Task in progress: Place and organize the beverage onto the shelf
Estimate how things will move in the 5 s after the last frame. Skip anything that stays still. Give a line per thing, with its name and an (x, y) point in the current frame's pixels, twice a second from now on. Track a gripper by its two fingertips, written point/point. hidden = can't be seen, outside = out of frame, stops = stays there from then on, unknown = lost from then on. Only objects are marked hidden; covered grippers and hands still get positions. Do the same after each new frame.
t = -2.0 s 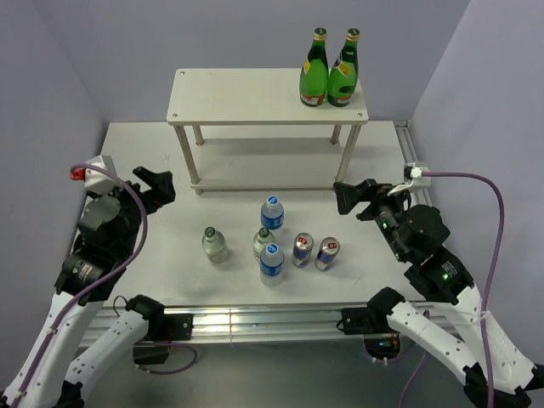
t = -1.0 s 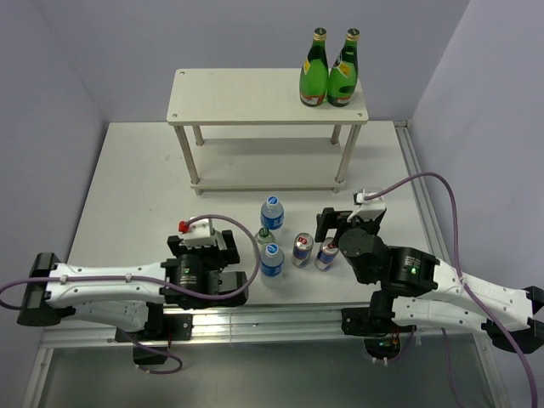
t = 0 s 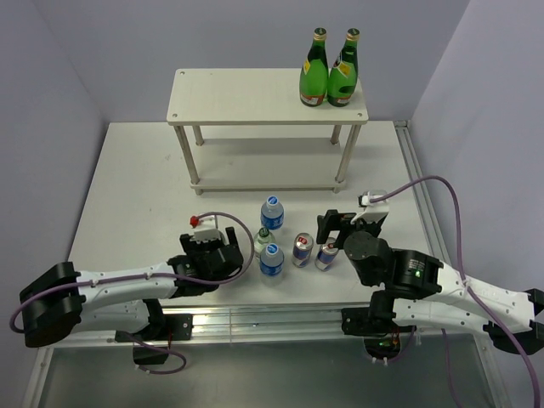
clear glass bottle: (215, 245) hidden hidden hidden hidden hidden hidden (216, 151) stops
robot's left gripper: (202, 243)/(232, 238) (204, 243)/(232, 238) (207, 241)/(228, 236) (208, 205)/(230, 202) (208, 169)/(229, 166) (211, 159)/(231, 156) (204, 156)/(231, 151) (206, 159)/(234, 154) (208, 194)/(240, 188) (240, 272)/(274, 278) (249, 285)/(282, 294)

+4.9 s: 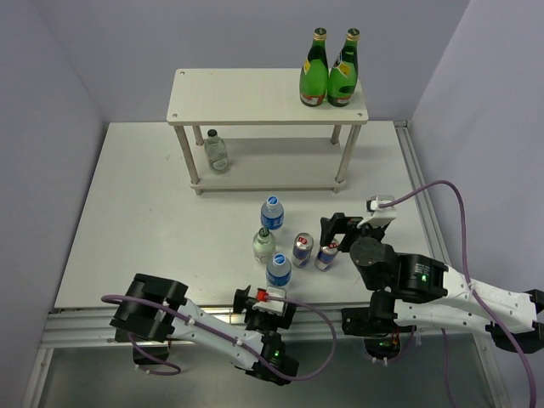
blue-label plastic bottle: (278, 274) (278, 274) (280, 271) (284, 261) (285, 261) (281, 232) (218, 85) (200, 52) (194, 60) stops
robot's left gripper: (250, 286)/(282, 294) (264, 289)/(295, 300) (268, 276)/(298, 285) (271, 262)/(299, 268) (274, 260)/(291, 263) (273, 242)/(294, 248) (203, 92)/(228, 92) (195, 73)/(216, 73) (190, 73)/(211, 72) (177, 80)/(212, 76) (183, 131)/(220, 129)

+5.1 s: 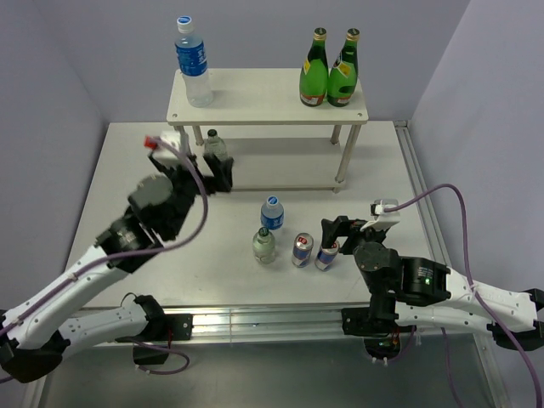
clear glass bottle: (264, 246) (264, 246) (264, 246) (264, 245) (259, 243) (235, 231) hidden hidden (242, 151) stops
robot's left gripper: (198, 156)/(232, 158) (231, 230)/(256, 238) (245, 240)/(268, 251) (255, 242)/(279, 251) (258, 237)/(279, 243) (234, 227)/(256, 230) (223, 180)/(245, 181) (236, 160)/(256, 160) (235, 153)/(255, 153) (228, 150)/(255, 148) (225, 156)/(253, 154)

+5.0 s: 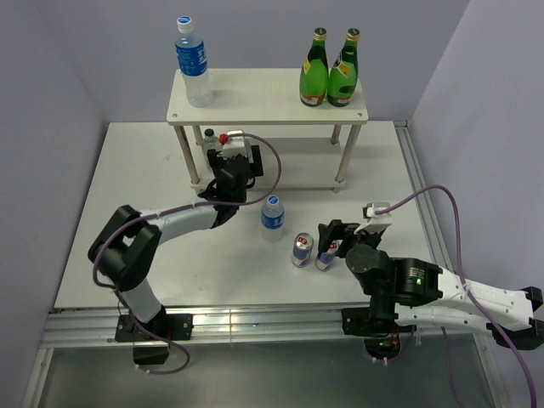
blue-label plastic bottle: (272, 218) (272, 218) (272, 218) (272, 218) (272, 218) (274, 200) (250, 109) hidden hidden hidden (227, 56)
robot's left gripper: (225, 158)/(253, 155) (230, 209)/(261, 211) (250, 246)/(277, 257) (251, 226)/(279, 232) (265, 208)/(289, 214) (266, 199)/(283, 203) (234, 86)/(258, 87) (228, 68)/(251, 69) (225, 58)/(248, 59) (213, 58)/(247, 58) (210, 67)/(246, 67)

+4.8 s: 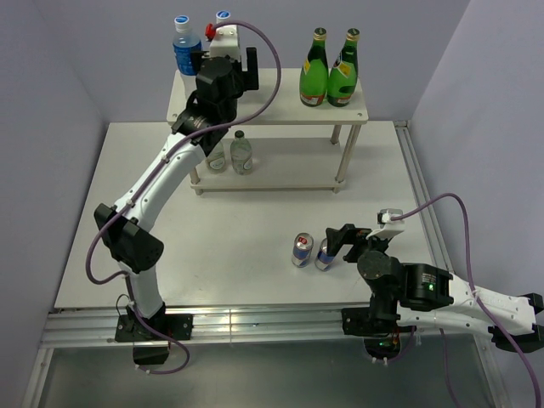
blue and silver can: (302, 250) (302, 250) (302, 250) (302, 250) hidden hidden hidden (285, 148) (283, 153) stops
robot's left gripper: (212, 64)/(247, 64) (207, 86)/(244, 85) (241, 220)/(271, 233) (269, 264)/(293, 281) (289, 248)/(315, 261) (299, 232)/(314, 238) (290, 185)/(305, 190) (285, 149)/(300, 152) (278, 150)/(294, 153) (272, 154)/(298, 158) (267, 182)/(295, 188)

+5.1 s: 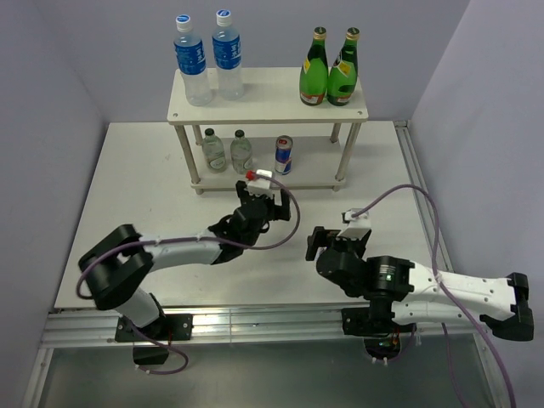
blue and silver can: hidden hidden (327, 253) (327, 253) hidden (327, 253) hidden hidden hidden hidden (312, 156)
robot's left gripper: (260, 190)/(289, 195) (235, 206)/(264, 210) (235, 210)/(264, 214) (234, 213)/(262, 218) (234, 216)/(262, 220) (234, 215)/(262, 220) (234, 216)/(262, 221) (234, 217)/(262, 222) (232, 217)/(260, 222) (225, 214)/(253, 218) (224, 215)/(252, 218)
robot's right gripper: (310, 236)/(341, 237) (311, 244)/(342, 250) (305, 245)/(336, 251) (317, 240)/(347, 251) (319, 244)/(349, 256) (319, 244)/(348, 255) (315, 242)/(343, 252) (322, 239)/(339, 246) (303, 224)/(321, 230) (302, 179)/(319, 183) (304, 162)/(320, 166)

